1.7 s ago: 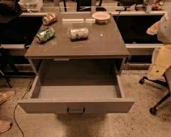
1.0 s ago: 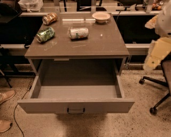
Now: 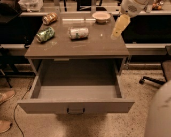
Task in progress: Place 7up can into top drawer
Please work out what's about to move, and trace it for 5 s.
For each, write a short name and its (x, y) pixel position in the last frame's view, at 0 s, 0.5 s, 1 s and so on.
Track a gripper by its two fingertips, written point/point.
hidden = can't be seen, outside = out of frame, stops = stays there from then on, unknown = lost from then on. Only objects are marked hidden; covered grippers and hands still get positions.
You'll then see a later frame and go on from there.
white 7up can: (79, 34) (79, 34) (79, 34) (79, 34) (79, 34) (79, 34) (79, 34) (77, 33) (78, 33) (83, 26) (85, 26)
robot gripper: (114, 38)/(118, 12) (106, 39)/(110, 14) (98, 39)/(102, 16) (91, 40)/(95, 18) (85, 41)/(89, 21) (81, 42)/(84, 23) (78, 43)/(81, 25) (77, 43)/(80, 29) (81, 40)/(83, 29) (87, 34)/(89, 23) (90, 34)/(91, 23)

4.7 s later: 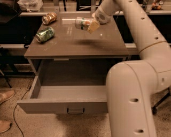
white 7up can: (85, 24) (85, 26) (85, 29) (86, 33) (88, 49) (89, 66) (89, 71) (88, 74) (85, 78) (81, 78) (79, 78)
robot gripper: (90, 32)/(91, 21) (90, 35)/(91, 23) (90, 37)/(92, 26) (92, 42)/(93, 30) (94, 57)/(95, 45) (95, 74)/(96, 62) (95, 79)/(95, 67) (93, 82)/(93, 71) (90, 85)/(90, 75) (85, 86)/(86, 76) (82, 86)/(83, 76)

